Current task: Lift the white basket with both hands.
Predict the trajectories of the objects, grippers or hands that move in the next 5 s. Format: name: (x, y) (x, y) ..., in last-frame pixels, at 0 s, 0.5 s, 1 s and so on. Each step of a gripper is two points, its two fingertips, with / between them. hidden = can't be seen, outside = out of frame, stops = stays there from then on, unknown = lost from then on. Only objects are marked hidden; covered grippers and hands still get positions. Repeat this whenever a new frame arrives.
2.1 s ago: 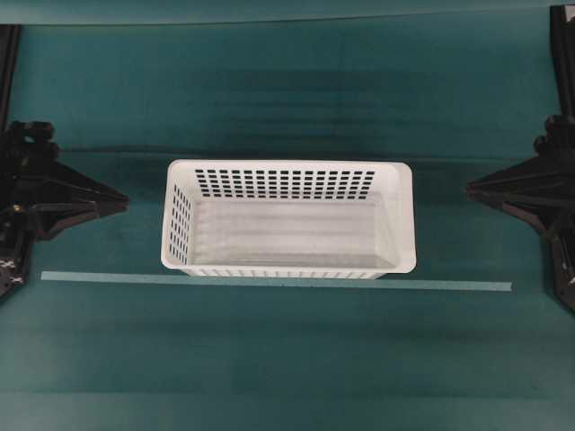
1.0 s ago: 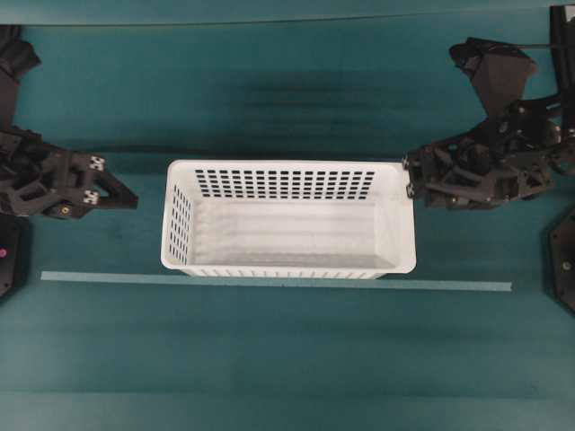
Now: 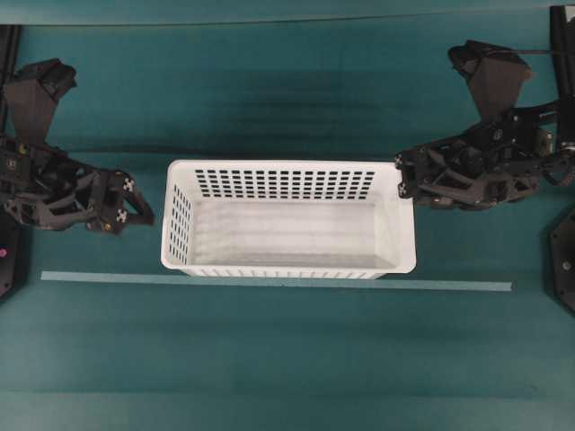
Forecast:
white perforated plastic basket: (288, 219) (288, 219) (288, 219) (288, 219) (288, 219) (288, 219) (289, 211) (290, 192) (289, 154) (296, 108) (294, 84)
robot's left gripper: (132, 219)/(173, 223) (141, 219)/(186, 223) (177, 230)/(223, 234) (185, 235)/(230, 240) (204, 235)/(219, 237) (205, 236)/(216, 237) (207, 232)/(217, 233) (195, 211)/(206, 212) (185, 178)/(197, 178) (170, 128)/(184, 127) (156, 115)/(170, 113)
robot's right gripper: (398, 198)/(411, 199) (379, 208)/(430, 209) (363, 224)/(415, 229) (353, 231)/(404, 235) (363, 231)/(375, 232) (364, 232)/(375, 234) (369, 229)/(380, 230) (379, 211)/(391, 212) (387, 181)/(400, 183) (409, 137)/(423, 141) (418, 112)/(432, 117)

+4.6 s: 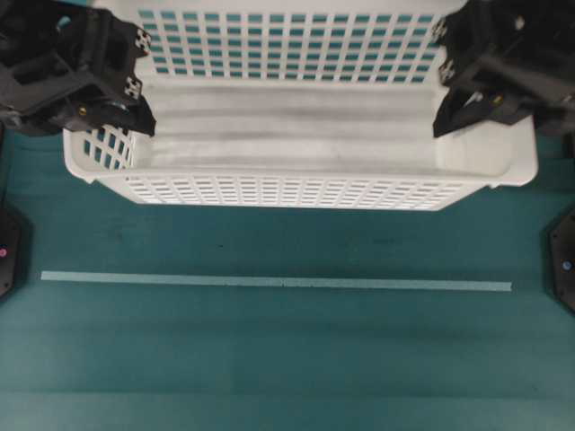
white perforated plastic basket: (298, 97) (293, 81) (301, 80) (303, 105) (301, 167) (293, 199) (290, 219) (289, 224) (288, 223) (288, 222) (284, 221)
robot's left gripper: (170, 126)/(184, 125) (157, 117)/(172, 116) (164, 113)/(178, 112) (181, 147)/(194, 149) (190, 184)/(202, 186) (195, 212)/(205, 214) (200, 228)/(207, 229) (207, 232)/(213, 234) (204, 233)/(210, 235) (199, 231)/(225, 239) (187, 229)/(232, 242)
robot's right gripper: (418, 128)/(431, 132) (422, 112)/(436, 117) (429, 117)/(444, 121) (421, 147)/(436, 149) (395, 193)/(408, 194) (380, 220)/(391, 220) (372, 239)/(384, 239) (367, 246)/(378, 246) (364, 241)/(375, 241) (363, 241)/(377, 240) (338, 226)/(386, 226)

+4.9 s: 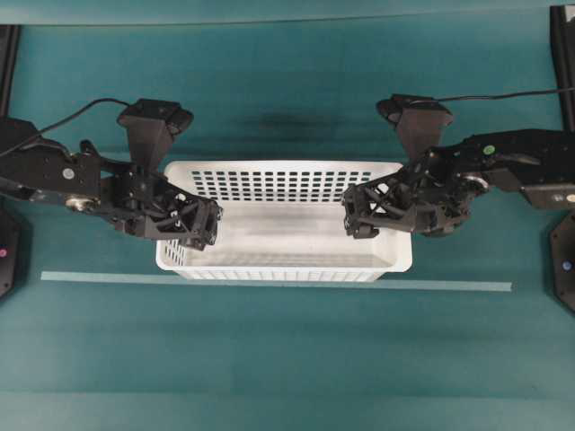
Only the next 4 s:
robot's left gripper: (189, 229)/(235, 242) (180, 227)/(225, 240) (156, 207)/(197, 224) (129, 175)/(149, 201) (127, 177)/(123, 228) (87, 148)/(66, 218) (47, 131)/(16, 206) stops
robot's right gripper: (336, 228)/(385, 228) (356, 226)/(406, 226) (368, 195)/(414, 199) (391, 158)/(410, 143) (429, 154)/(430, 114) (487, 170)/(475, 96) (520, 173)/(504, 98) stops

